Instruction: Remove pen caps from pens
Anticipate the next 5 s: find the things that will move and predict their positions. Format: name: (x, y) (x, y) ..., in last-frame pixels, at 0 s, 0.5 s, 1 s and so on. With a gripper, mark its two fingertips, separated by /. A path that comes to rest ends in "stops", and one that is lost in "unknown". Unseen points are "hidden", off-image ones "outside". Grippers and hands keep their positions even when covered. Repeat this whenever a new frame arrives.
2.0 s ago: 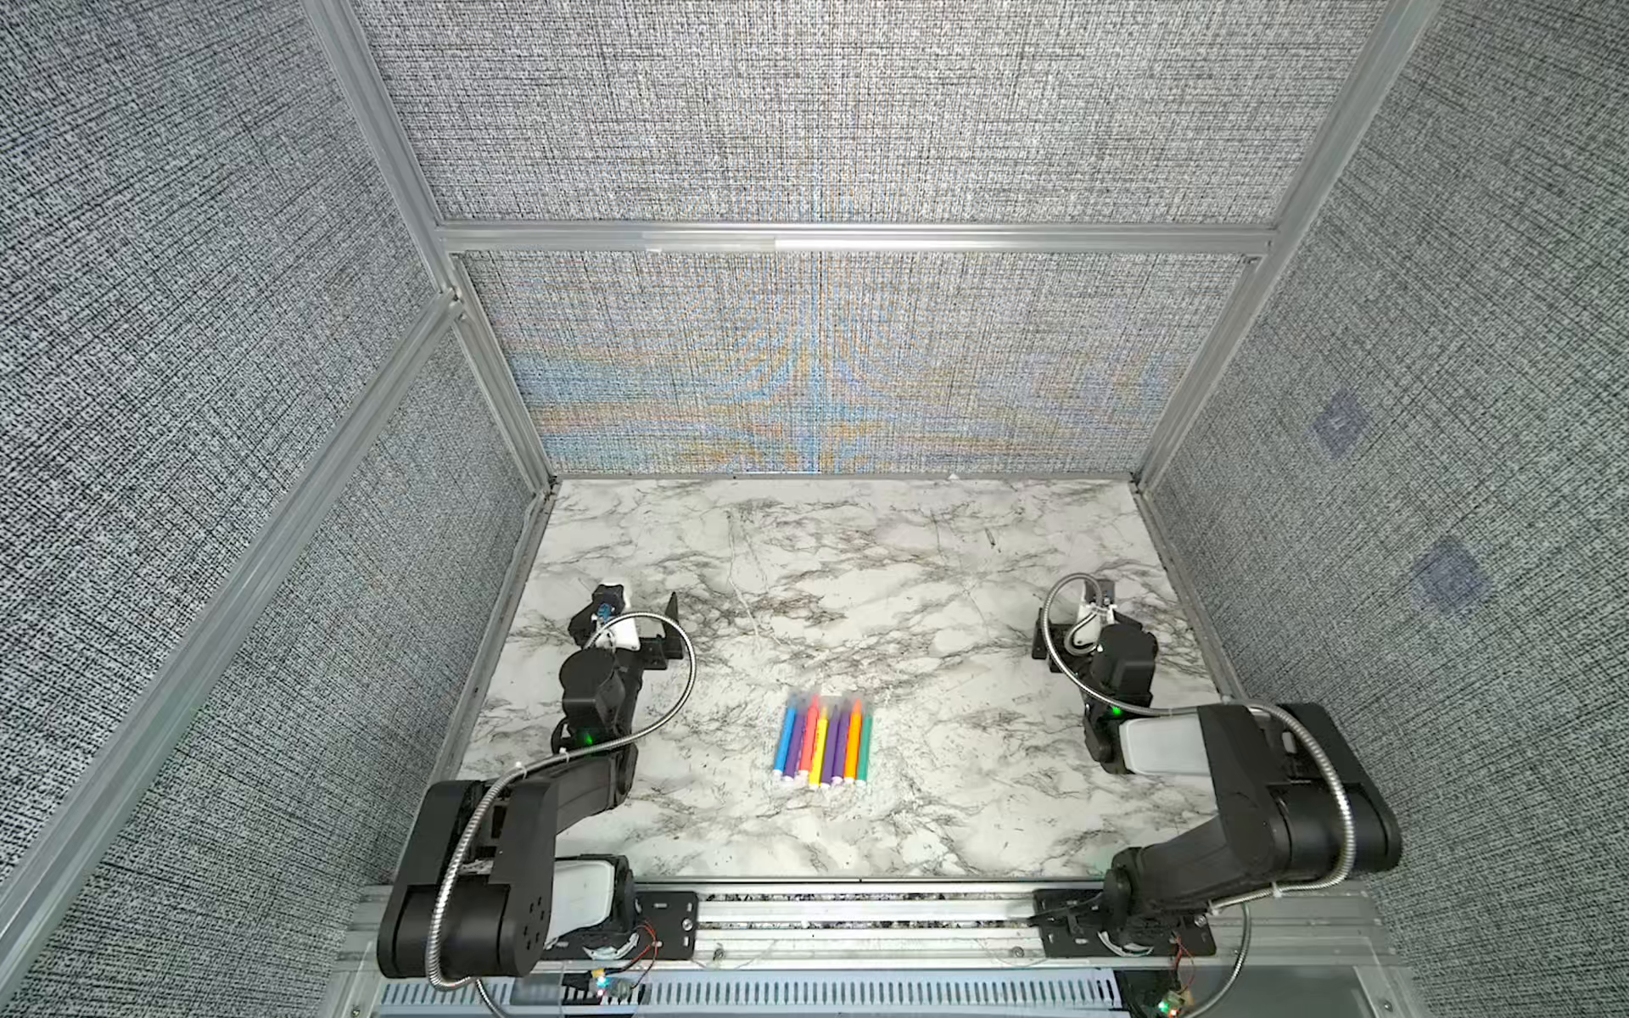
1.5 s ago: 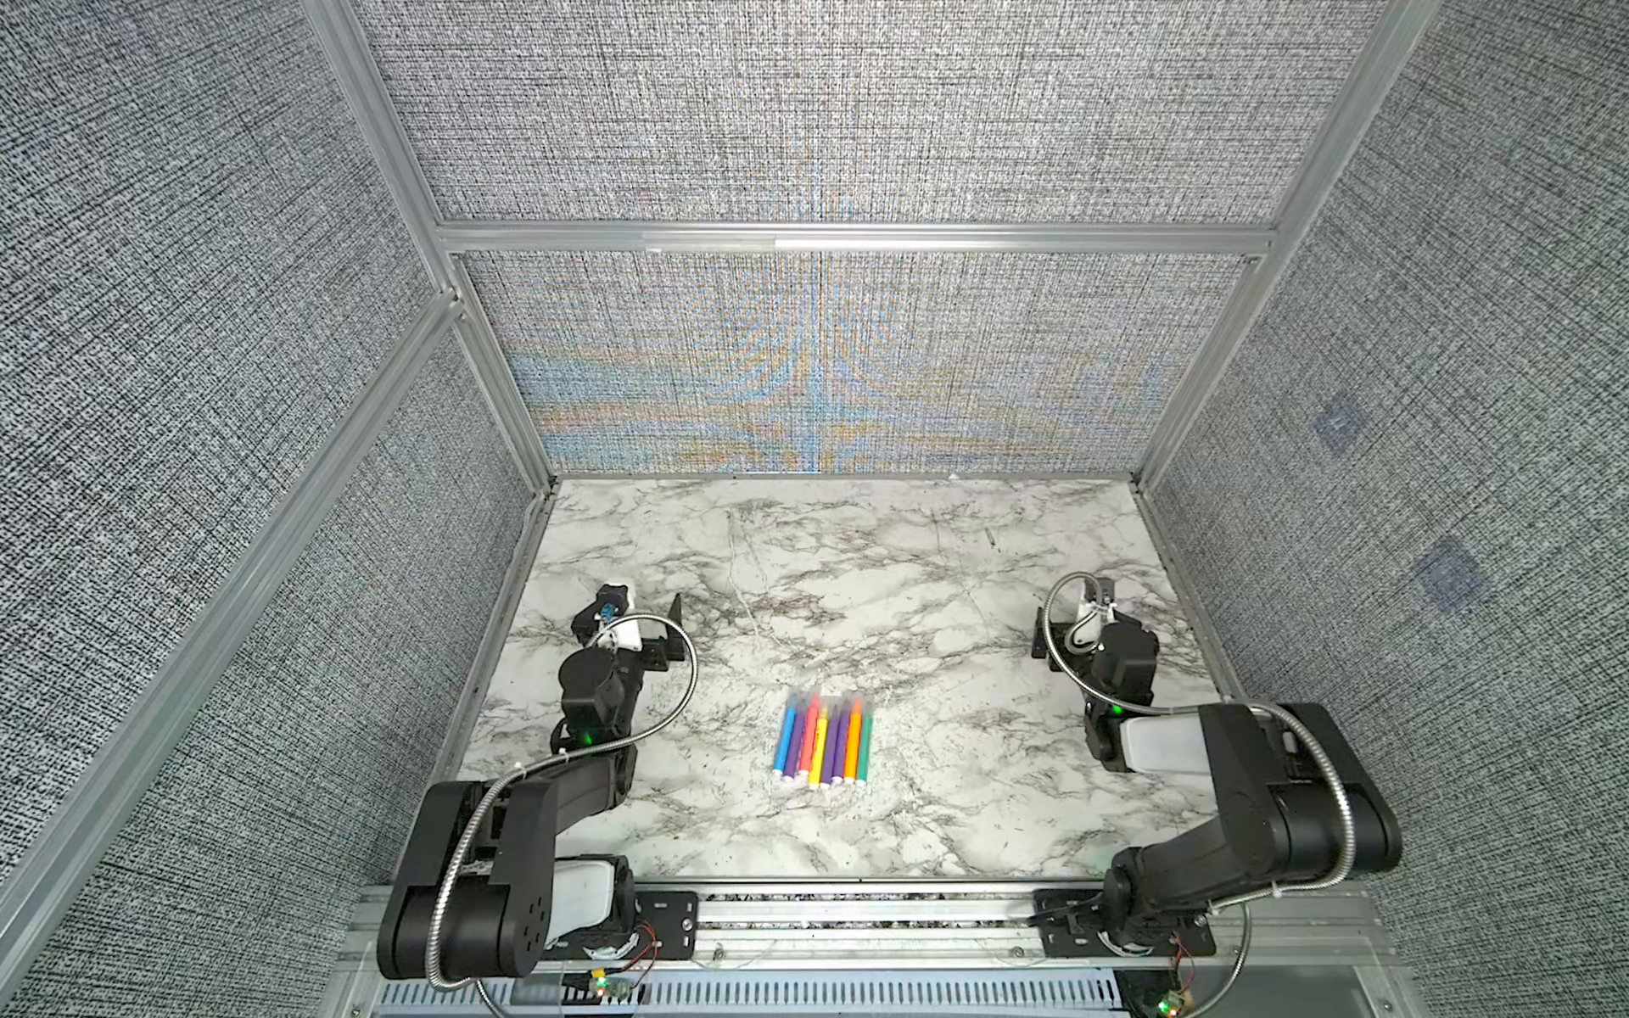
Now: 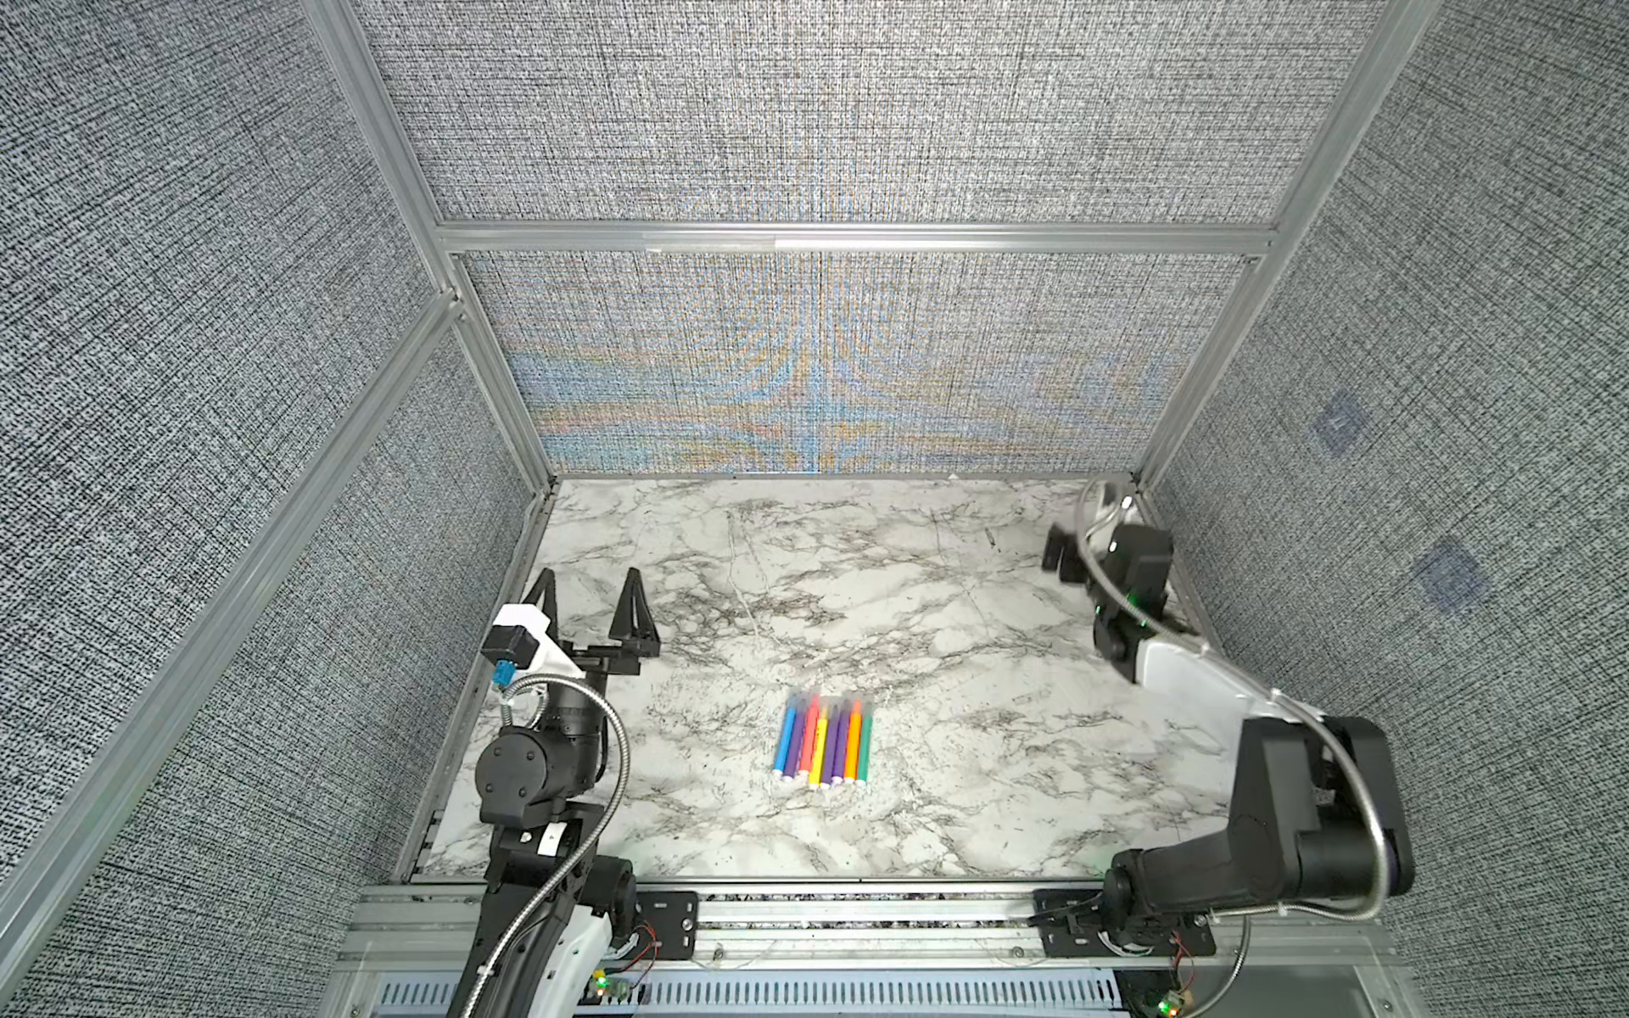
green pen: (865, 741) (865, 741) (865, 741) (865, 741) (865, 741) (870, 741) (889, 715) (909, 687) (895, 693) (852, 691) (818, 689)
clear cap of green pen: (868, 708) (868, 708) (868, 708) hidden hidden hidden hidden (893, 662) (883, 658) (843, 651) (810, 649)
left gripper: (547, 568)/(634, 568) (623, 597)/(698, 609) (661, 636)/(732, 643) (669, 646)/(737, 652) (665, 646)/(733, 652) (662, 646)/(731, 652) (688, 649)/(753, 670) (720, 652)/(781, 692) (787, 668)/(820, 722) (812, 670)/(839, 725) (815, 672)/(840, 718)
right gripper: (1054, 524)/(1112, 519) (925, 577)/(989, 553) (882, 737)/(923, 723) (855, 743)/(887, 736) (855, 741)/(884, 736) (858, 741)/(881, 736) (878, 714)/(890, 707) (896, 685)/(909, 672) (884, 687)/(897, 672) (840, 680)/(852, 664) (808, 682)/(821, 664)

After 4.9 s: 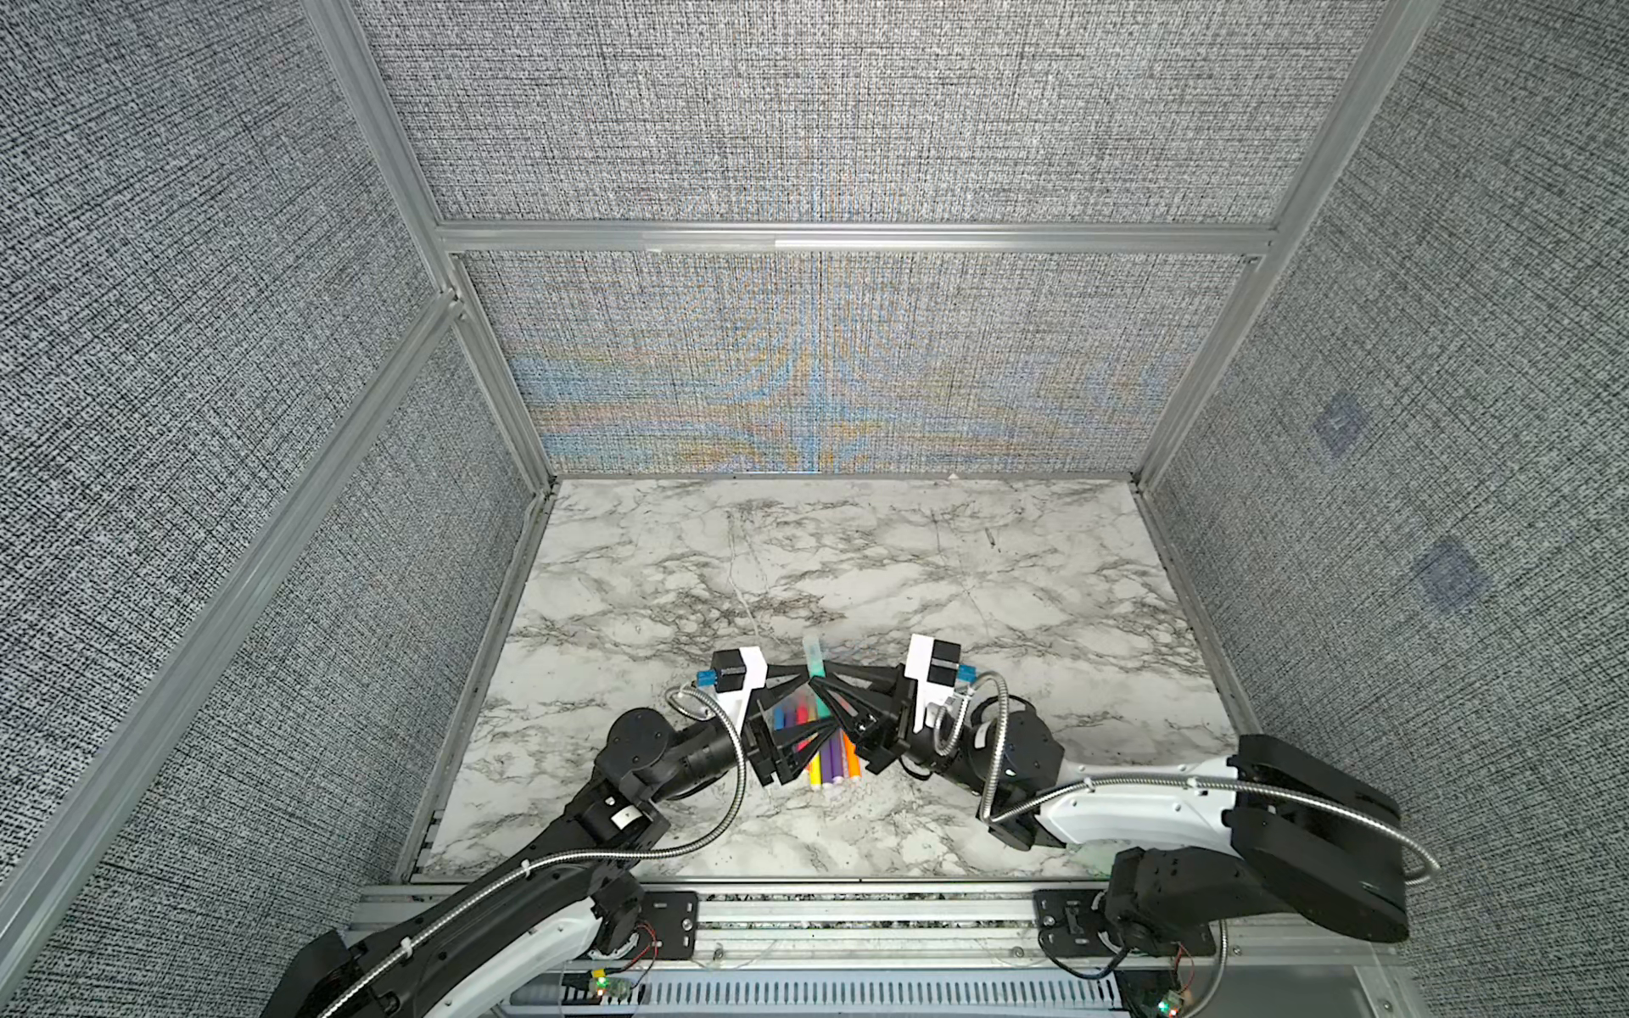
clear cap of green pen: (812, 649) (804, 649) (817, 649) (809, 641) (812, 641) (818, 644) (823, 639) (832, 621) (893, 536) hidden hidden
left gripper: (814, 669)/(843, 720) (817, 682)/(830, 710) (812, 697)/(820, 708) (807, 687)/(814, 697) (809, 690)/(817, 700) (815, 690)/(823, 700) (821, 688)/(829, 695) (834, 671)/(842, 679) (832, 680)/(840, 688) (763, 636)/(772, 640) (719, 628)/(731, 630)
right gripper: (809, 682)/(822, 664) (802, 680)/(814, 664) (809, 677)/(822, 662) (797, 662)/(820, 624) (789, 657)/(817, 621) (798, 644)/(823, 618) (806, 641)/(830, 626) (815, 623)/(830, 608) (867, 542)/(884, 525) (929, 568)/(941, 560) (967, 596)/(977, 592)

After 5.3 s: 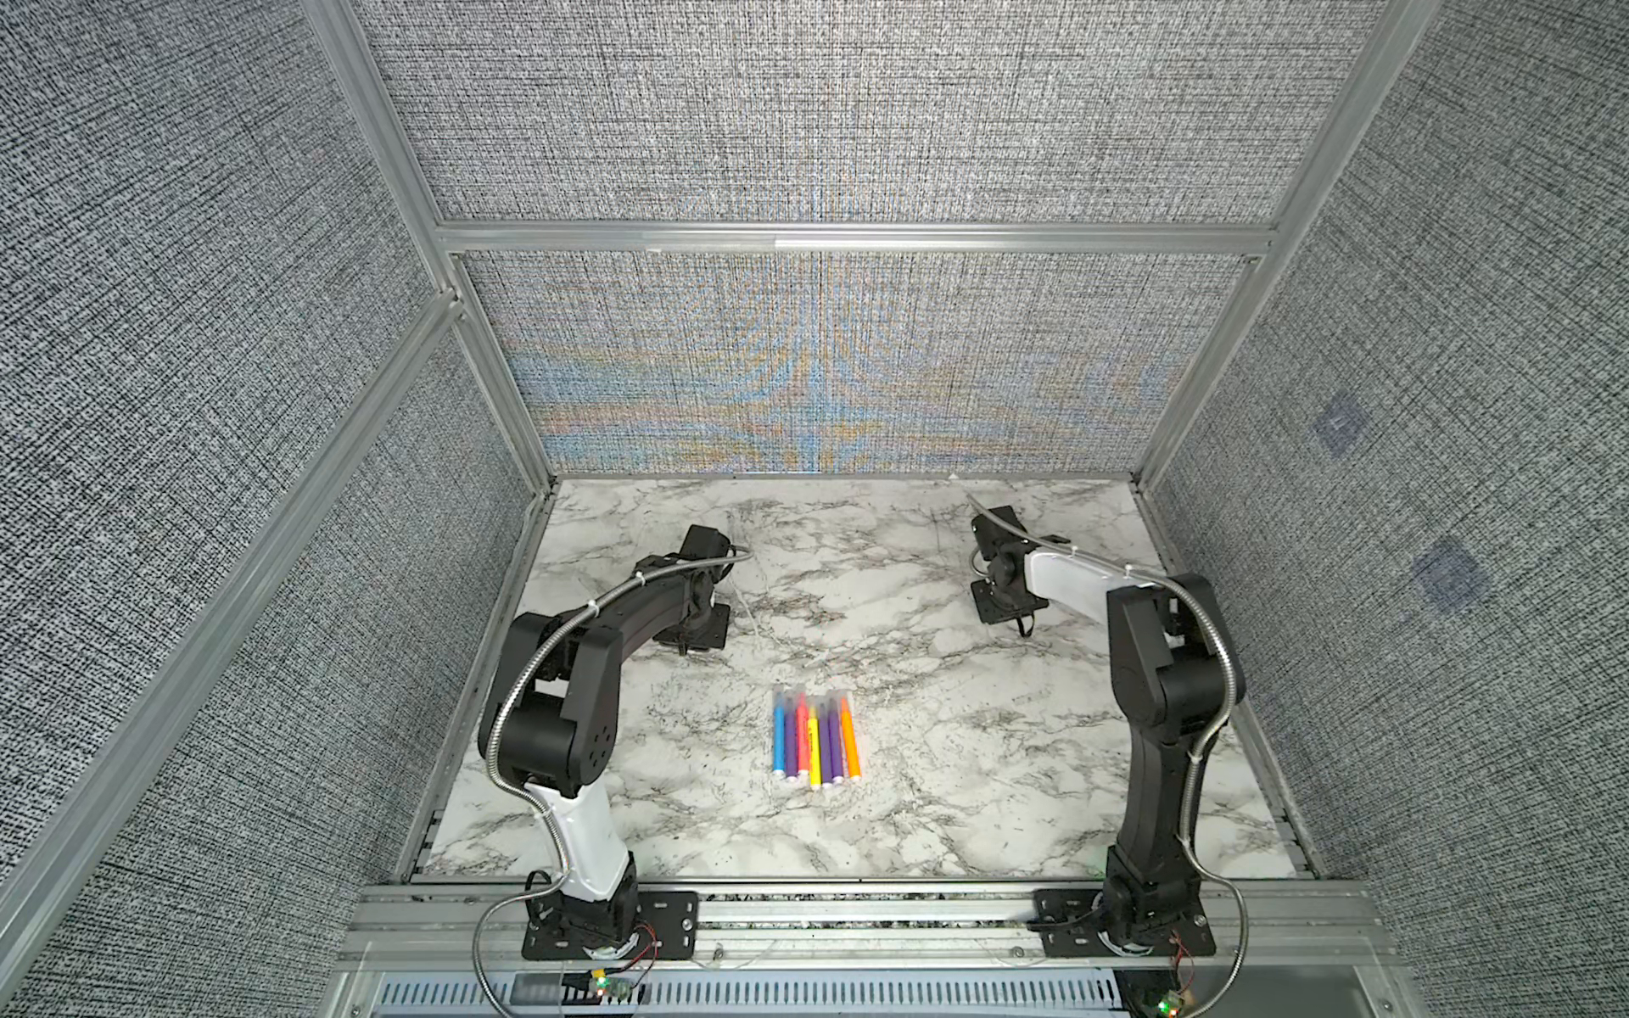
orange pen: (850, 736) (850, 736) (850, 736) (850, 736) (850, 736) (861, 726) (892, 700) (914, 682) (886, 708) (901, 719) (937, 715)
clear cap of orange pen: (845, 702) (845, 702) (845, 702) (845, 702) (845, 702) hidden hidden hidden (866, 673) (891, 683) (940, 679)
left gripper: (703, 636)/(715, 639) (700, 641)/(715, 644) (684, 622)/(721, 626) (671, 609)/(716, 614) (663, 620)/(709, 623) (659, 619)/(706, 622) (685, 634)/(728, 640) (767, 672)/(795, 693) (844, 692)/(862, 728) (898, 692)/(911, 729) (939, 699)/(948, 735)
right gripper: (987, 603)/(998, 601) (985, 603)/(1003, 601) (982, 599)/(1014, 597) (937, 655)/(968, 649) (867, 718)/(897, 710) (853, 717)/(873, 711) (873, 688)/(885, 683) (889, 660)/(901, 652) (862, 684)/(875, 669) (887, 697)/(900, 680) (932, 693)/(948, 677)

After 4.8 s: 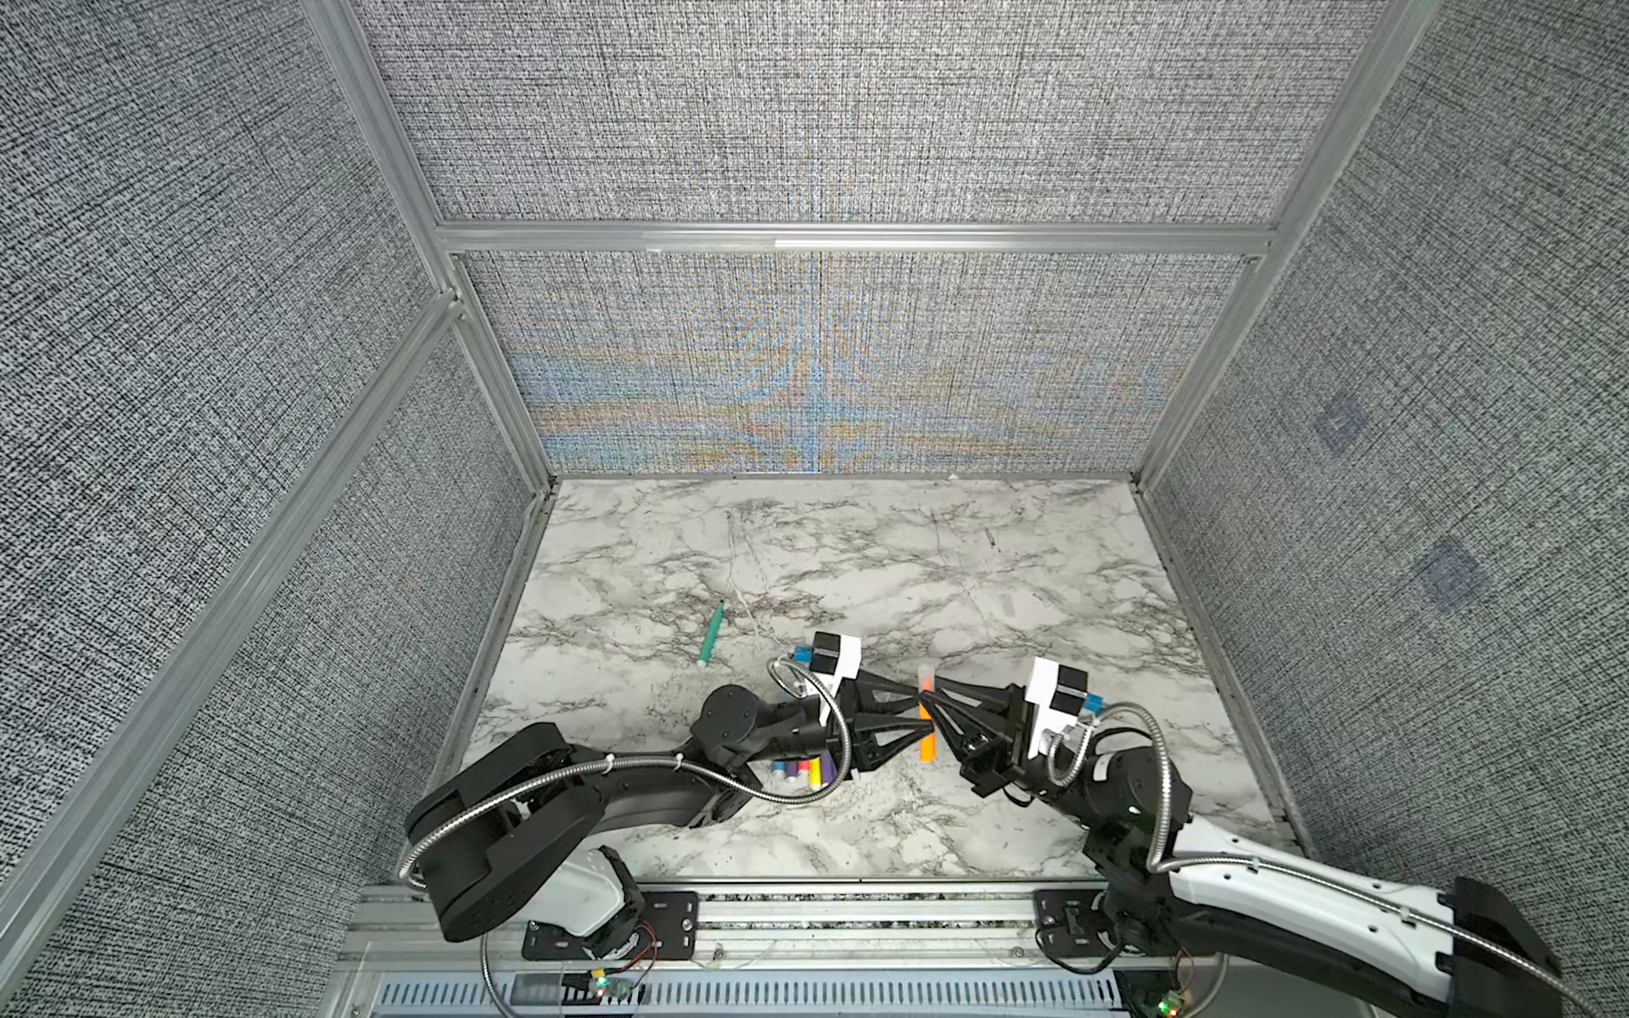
orange pen: (926, 720) (946, 710) (933, 708) (892, 699) (884, 716) (881, 717) (881, 715) (880, 716) (868, 708) (804, 649) hidden
clear cap of orange pen: (926, 685) (952, 675) (945, 677) (915, 668) (907, 686) (904, 685) (902, 681) (905, 667) (932, 613) hidden hidden
left gripper: (926, 692)/(934, 728) (949, 708)/(959, 740) (942, 725)/(949, 736) (889, 712)/(897, 724) (880, 731)/(887, 742) (879, 732)/(887, 741) (881, 730)/(889, 738) (880, 728)/(889, 738) (865, 722)/(874, 729) (788, 659)/(801, 664) (711, 630)/(724, 632)
right gripper: (921, 697)/(934, 680) (941, 690)/(960, 675) (945, 694)/(965, 677) (969, 693)/(992, 662) (909, 692)/(936, 654) (892, 682)/(908, 659) (889, 678)/(901, 662) (890, 668)/(903, 653) (929, 601)/(942, 587) (988, 502)/(1005, 497) (957, 609)/(967, 604)

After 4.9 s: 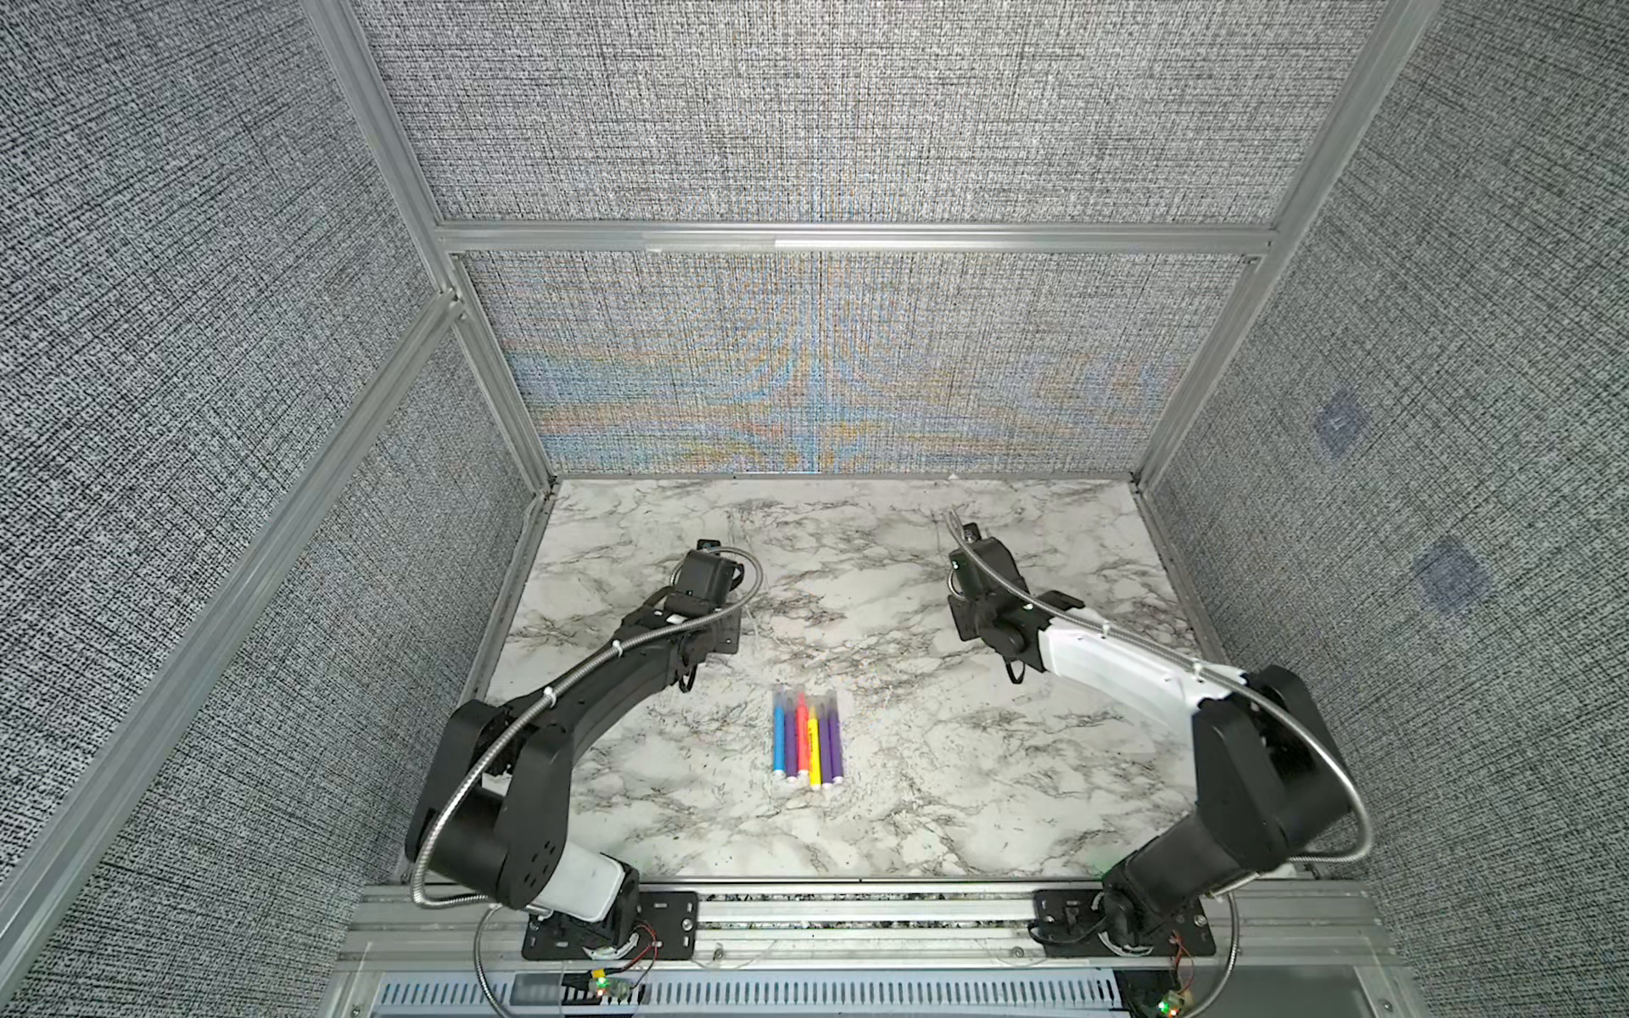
left gripper: (715, 629)/(728, 631) (685, 635)/(698, 638) (666, 638)/(685, 641) (660, 635)/(689, 640) (660, 634)/(698, 639) (680, 646)/(715, 652) (741, 728)/(769, 736) (756, 743)/(784, 749) (765, 752)/(792, 756) stops
right gripper: (957, 608)/(967, 603) (955, 612)/(967, 608) (953, 610)/(970, 608) (949, 604)/(974, 602) (947, 601)/(977, 598) (929, 598)/(960, 593) (881, 613)/(911, 606) (856, 630)/(886, 621) (847, 635)/(878, 625) (863, 625)/(894, 615) (891, 632)/(918, 619)

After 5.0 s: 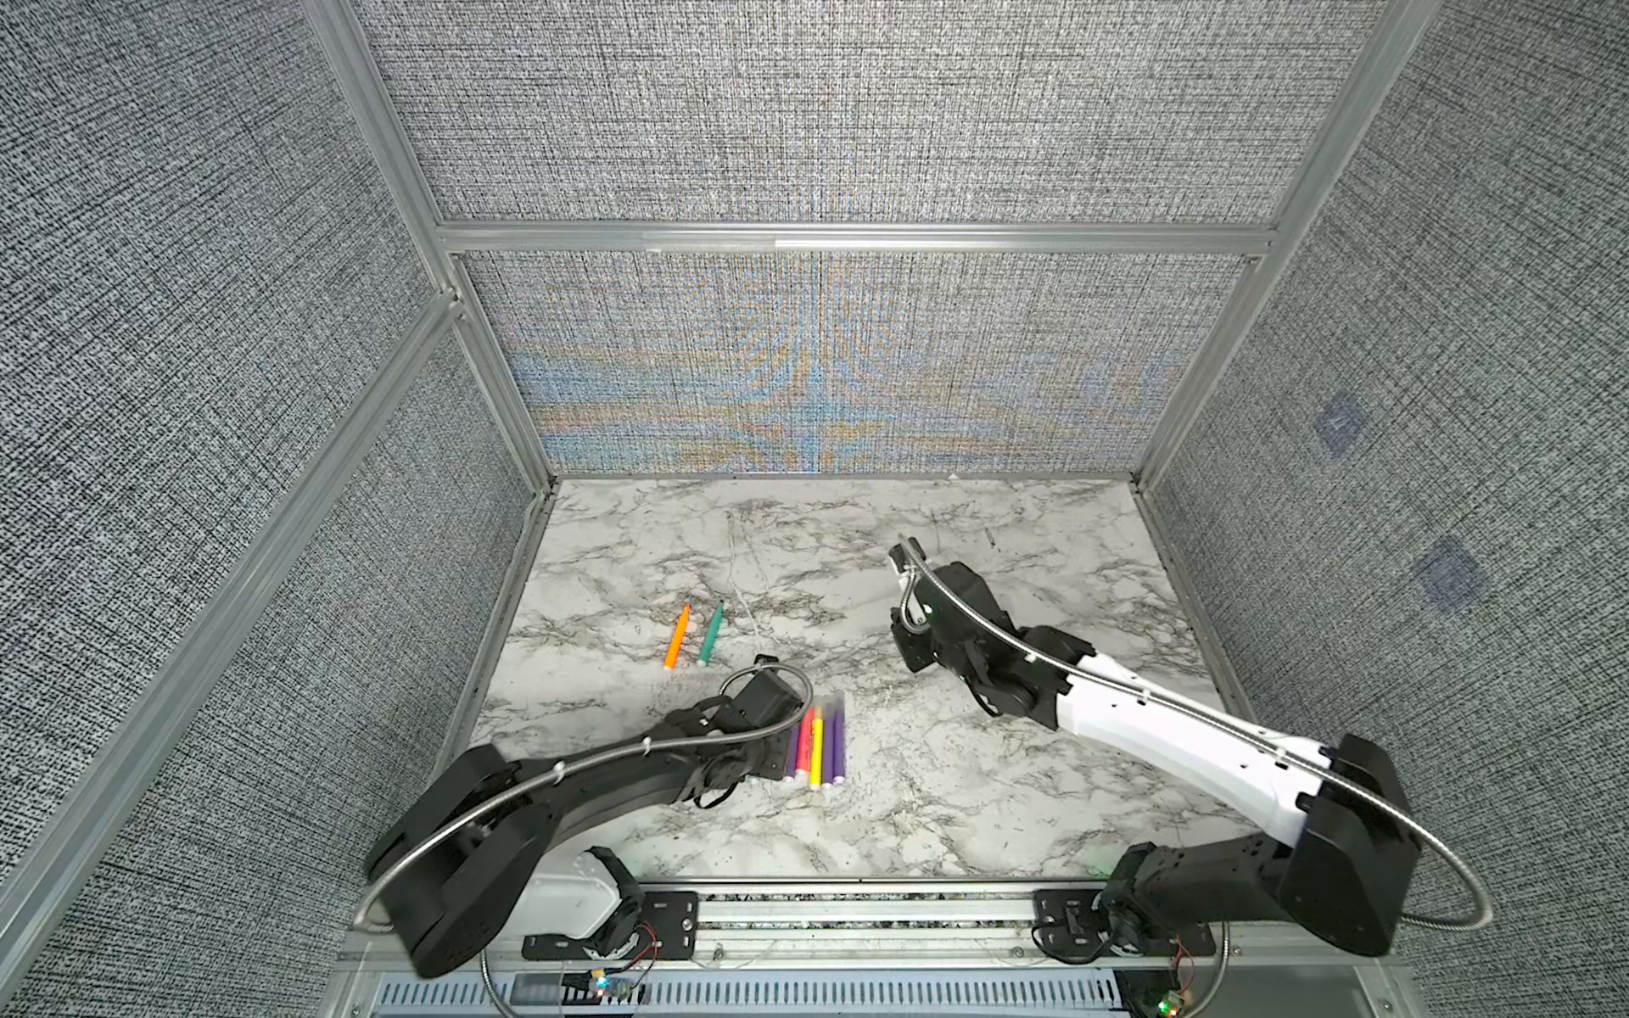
blue pen: hidden (774, 736) (781, 741) (781, 741) (781, 741) (778, 740) (775, 735) (768, 719) (747, 646) hidden hidden
clear cap of blue pen: hidden (779, 700) (786, 700) (786, 700) (783, 698) (778, 695) (771, 682) (816, 608) hidden hidden hidden
left gripper: (771, 756)/(784, 758) (771, 730)/(781, 738) (779, 736)/(789, 743) (779, 736)/(789, 743) (777, 732)/(789, 743) (775, 724)/(793, 743) (783, 732)/(799, 743) (779, 728)/(794, 734) (748, 663)/(763, 667) (746, 627)/(759, 630) (749, 649)/(762, 652)
right gripper: (893, 629)/(921, 616) (855, 682)/(873, 659) (789, 690)/(799, 664) (773, 688)/(783, 664) (763, 692)/(772, 675) (760, 695)/(765, 682) (755, 684)/(762, 671) (802, 614)/(813, 598) (904, 591)/(916, 581) (988, 608)/(1000, 603) (1000, 612)/(1015, 607)

